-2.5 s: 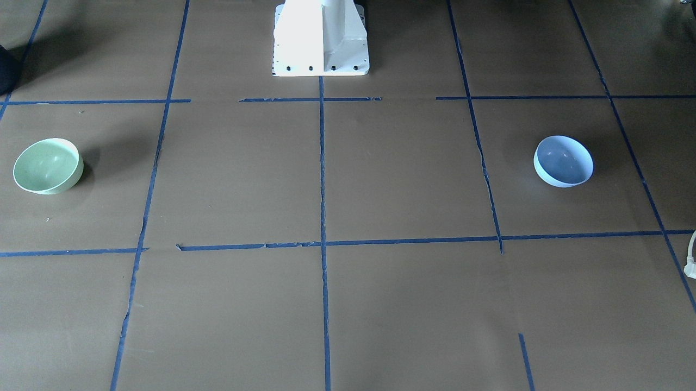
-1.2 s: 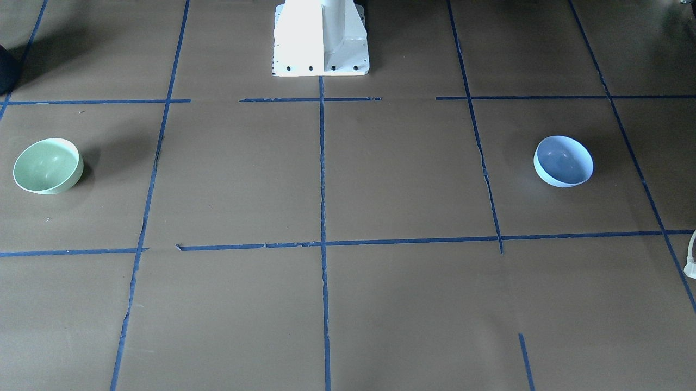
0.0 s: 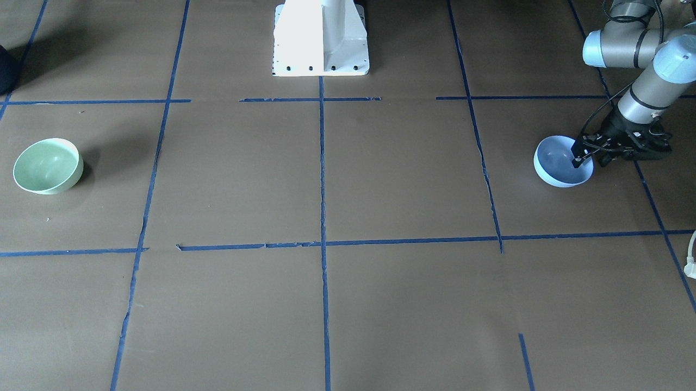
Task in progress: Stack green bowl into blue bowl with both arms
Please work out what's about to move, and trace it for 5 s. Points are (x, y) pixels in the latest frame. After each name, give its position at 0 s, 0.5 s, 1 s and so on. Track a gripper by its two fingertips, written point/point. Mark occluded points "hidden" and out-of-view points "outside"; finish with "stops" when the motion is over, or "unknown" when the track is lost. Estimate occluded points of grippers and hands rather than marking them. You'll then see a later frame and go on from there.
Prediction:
blue bowl: (563, 162) (497, 165) (430, 168) (364, 170) (330, 166) (323, 163) stops
robot's left gripper: (605, 163)/(572, 164) (579, 165)/(575, 165) (524, 170)/(522, 170) (396, 165)/(395, 165) (350, 157)/(348, 157) (352, 153)/(342, 154) (434, 149)/(397, 148) (619, 165)/(571, 156) outside outside outside
robot's right gripper: outside outside outside outside outside outside outside outside (10, 161)/outside (39, 175)/outside (31, 172)/outside

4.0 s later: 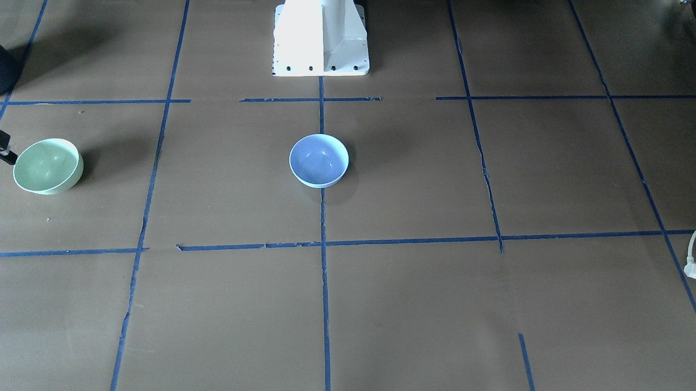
green bowl: (48, 166) (48, 166) (48, 166) (76, 165) (131, 164) (186, 162) (279, 151) (315, 148) (315, 150) (312, 153) (309, 155)
robot's right gripper: (13, 161)/outside (38, 176)/outside (31, 172)/outside (39, 170)/(28, 172) (59, 166)/(57, 166) (169, 171)/(168, 172) (274, 156)/(272, 156) (297, 151)/(295, 151) (295, 155)/(291, 155) (297, 164)/(265, 163) (258, 181)/(217, 180)

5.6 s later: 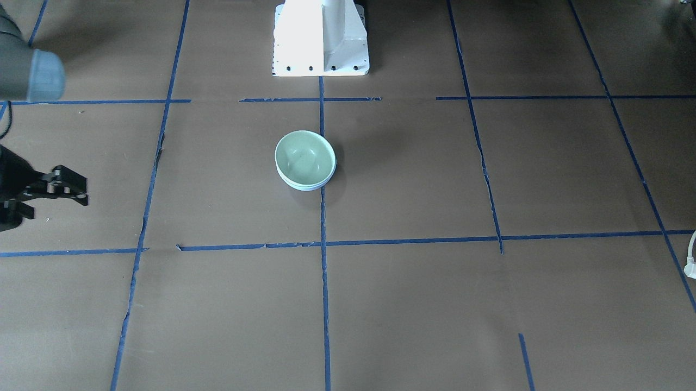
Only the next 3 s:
robot's right gripper: (87, 200)/(38, 212) outside outside outside stops

